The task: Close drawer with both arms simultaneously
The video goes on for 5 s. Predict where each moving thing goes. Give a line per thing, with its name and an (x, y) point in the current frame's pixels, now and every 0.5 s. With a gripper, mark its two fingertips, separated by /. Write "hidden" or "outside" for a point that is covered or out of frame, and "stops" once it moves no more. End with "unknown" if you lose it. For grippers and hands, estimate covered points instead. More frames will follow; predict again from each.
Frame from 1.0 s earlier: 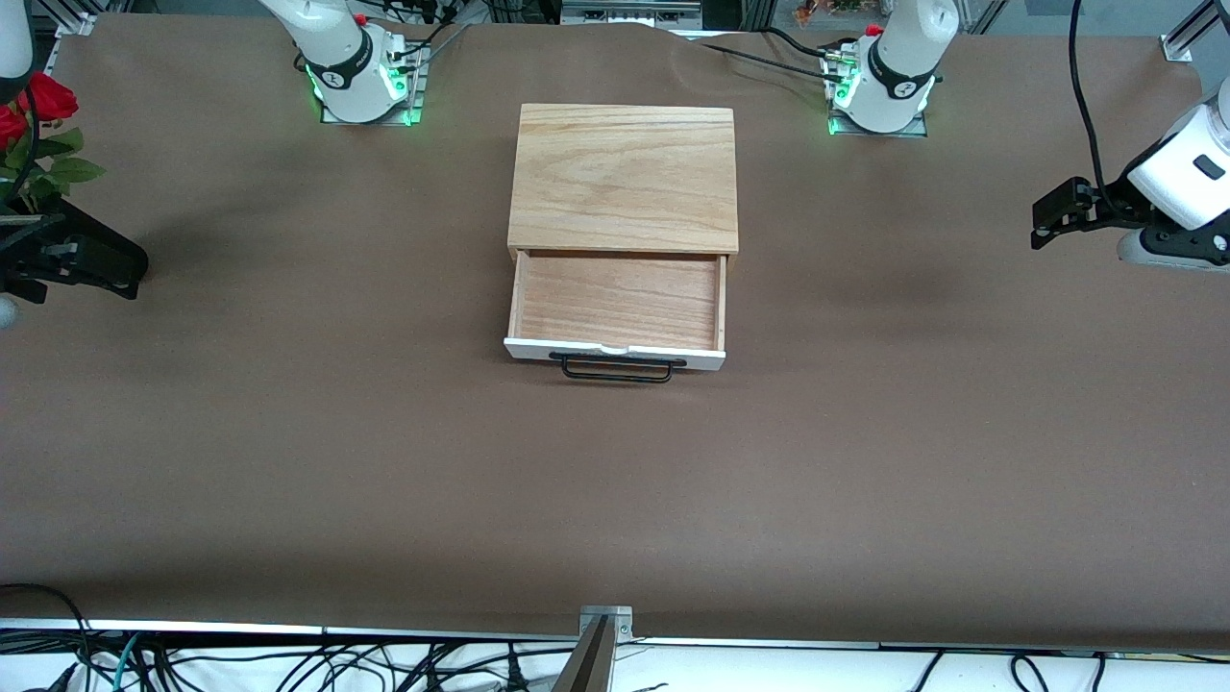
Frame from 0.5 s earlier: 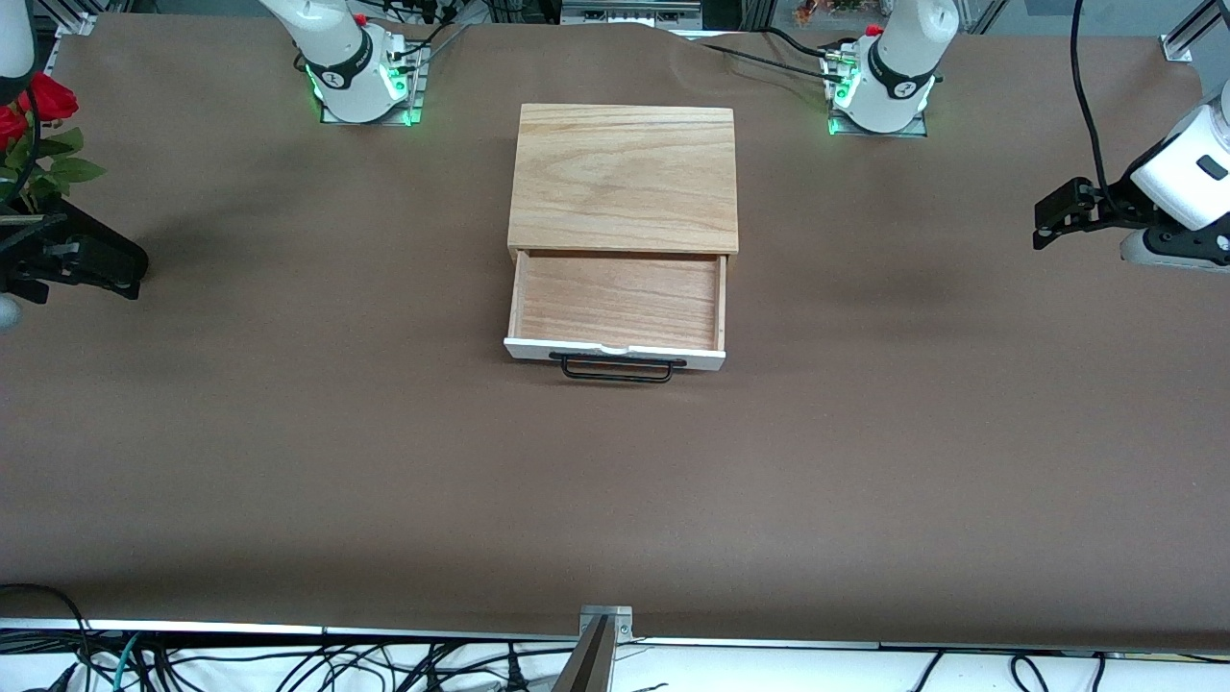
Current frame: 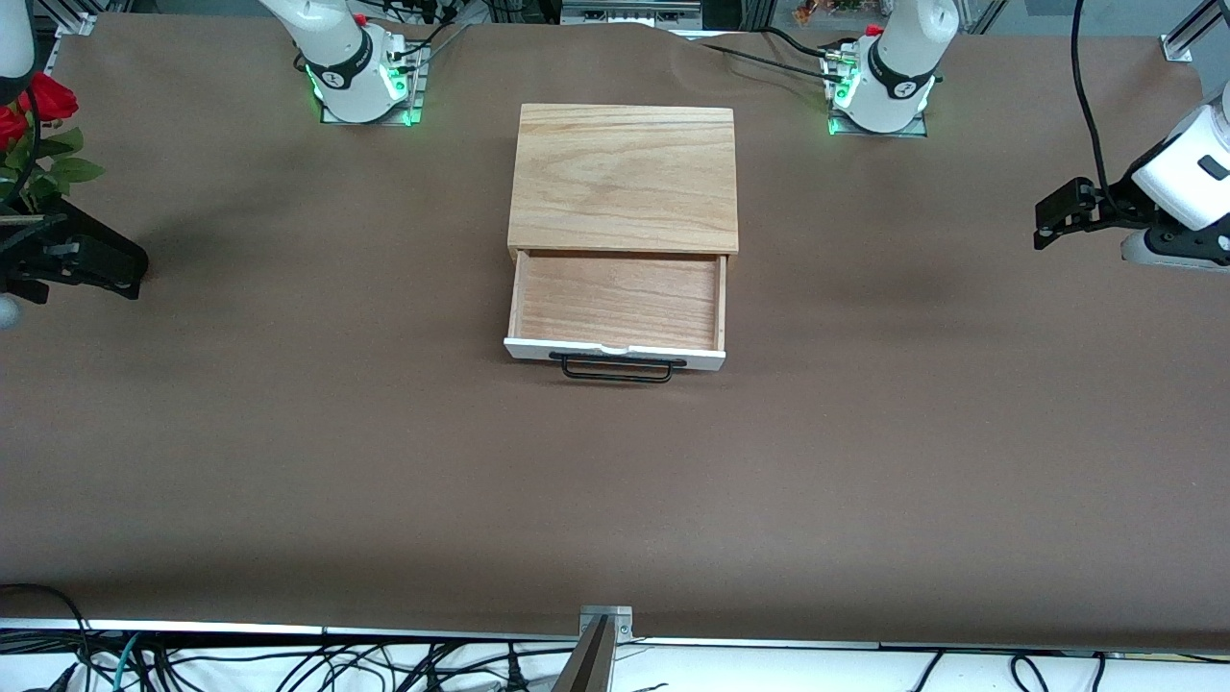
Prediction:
robot's left gripper: (1037, 242)/(1117, 251) (1038, 242)/(1118, 251) (1038, 242)/(1118, 251) (1041, 237)/(1121, 245) (1026, 236)/(1098, 245) (914, 272)/(972, 289) (778, 313)/(831, 334) (722, 355)/(768, 369) (689, 377)/(732, 385) (672, 367)/(715, 377) (670, 361)/(713, 371)
robot's right gripper: (49, 297)/(133, 293) (49, 297)/(133, 293) (49, 297)/(133, 293) (49, 297)/(133, 293) (50, 297)/(133, 293) (135, 327)/(204, 318) (265, 386)/(329, 369) (378, 420)/(434, 400) (467, 422)/(520, 401) (494, 413)/(545, 392) (514, 392)/(563, 370)

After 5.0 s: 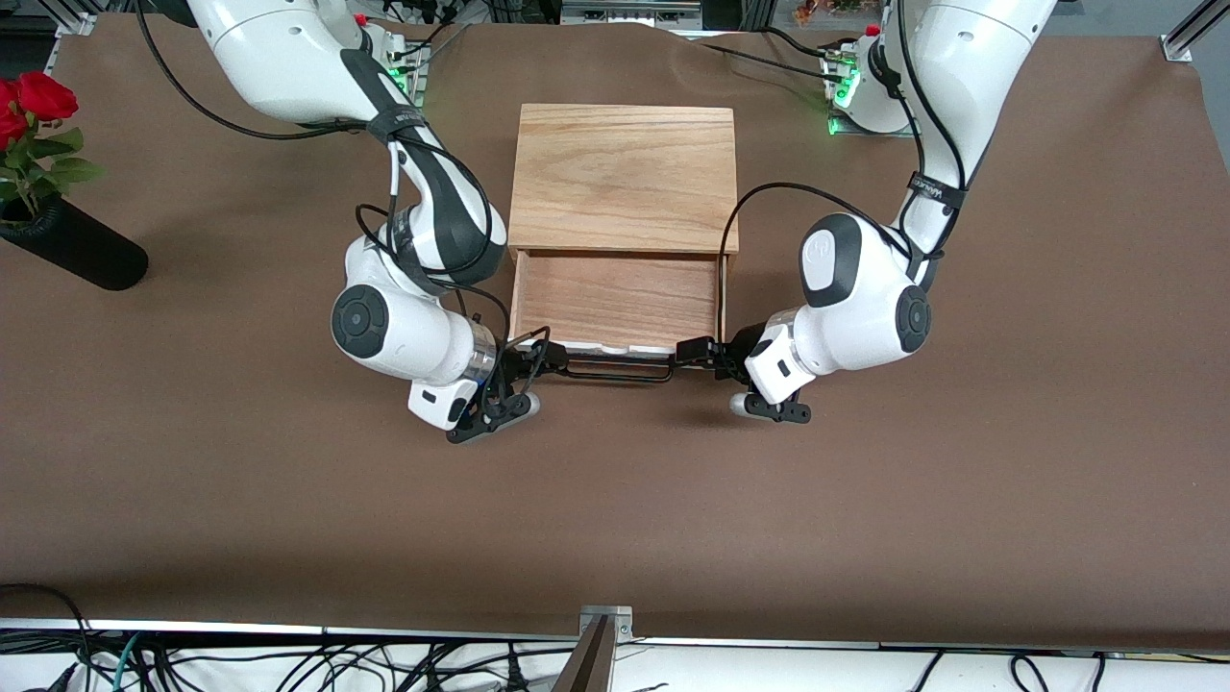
wooden drawer with white front: (617, 300) (619, 289) (621, 261) (623, 233) (623, 224) (623, 216) stops
robot's left gripper: (670, 361)/(713, 371) (671, 348)/(714, 360) (672, 318)/(714, 331) (679, 287)/(721, 302) (685, 265)/(727, 279) (691, 262)/(734, 276) (777, 302)/(824, 317) (918, 252)/(987, 271) (1002, 253)/(1076, 264) stops
robot's right gripper: (514, 393)/(563, 371) (518, 369)/(566, 348) (521, 343)/(567, 321) (525, 315)/(570, 291) (517, 287)/(561, 263) (518, 278)/(561, 256) (503, 318)/(548, 294) (413, 377)/(464, 357) (265, 392)/(325, 375) (79, 353)/(162, 340) (24, 300)/(125, 289)

